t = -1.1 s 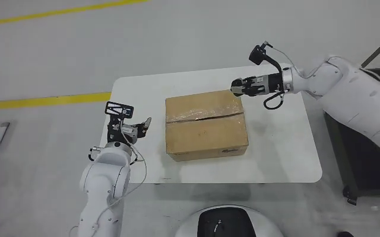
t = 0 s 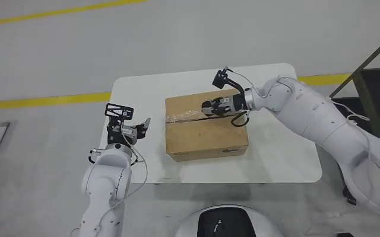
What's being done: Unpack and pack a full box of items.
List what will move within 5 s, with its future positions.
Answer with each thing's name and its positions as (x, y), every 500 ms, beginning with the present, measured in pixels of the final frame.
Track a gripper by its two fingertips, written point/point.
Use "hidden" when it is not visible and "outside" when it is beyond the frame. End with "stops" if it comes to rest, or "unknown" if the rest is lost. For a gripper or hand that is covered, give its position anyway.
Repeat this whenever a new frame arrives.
robot's right gripper: (202, 111)/(202, 111) (200, 108)/(200, 107) (200, 116)/(200, 116) (199, 121)/(199, 121) (194, 105)/(194, 105) (172, 124)/(172, 124) (176, 122)/(176, 122) (187, 121)/(187, 121) (201, 118)/(201, 118) (212, 115)/(212, 115) (225, 113)/(225, 113)

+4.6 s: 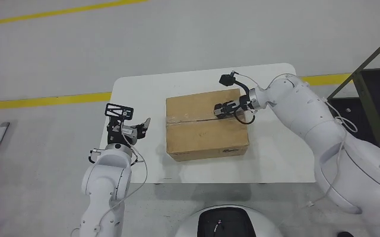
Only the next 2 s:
robot's right gripper: (214, 114)/(214, 114) (226, 111)/(226, 111) (230, 104)/(230, 104) (238, 100)/(238, 100) (270, 70)/(270, 70)

